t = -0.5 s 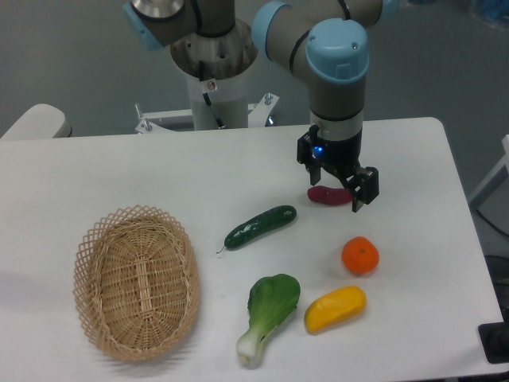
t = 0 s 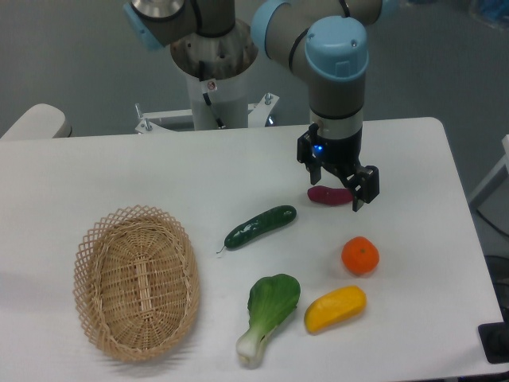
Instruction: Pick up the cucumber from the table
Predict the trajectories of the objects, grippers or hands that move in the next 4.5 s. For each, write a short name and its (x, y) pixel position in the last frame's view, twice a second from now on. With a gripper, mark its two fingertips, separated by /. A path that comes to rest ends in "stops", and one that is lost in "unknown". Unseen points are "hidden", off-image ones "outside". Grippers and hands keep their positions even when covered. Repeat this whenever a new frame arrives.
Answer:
dark green cucumber: (260, 226) (260, 226) (260, 226) (260, 226) (260, 226) (260, 226) (260, 226) (261, 226) (264, 227) (262, 238)
gripper: (356, 207)/(318, 182) (350, 210)/(310, 187) (323, 204)/(286, 181) (291, 215)/(258, 192) (277, 236)/(250, 208) (271, 239)/(246, 211) (268, 238)/(242, 211) (263, 234)/(247, 218) (261, 231)/(255, 225) (265, 234)/(259, 228)

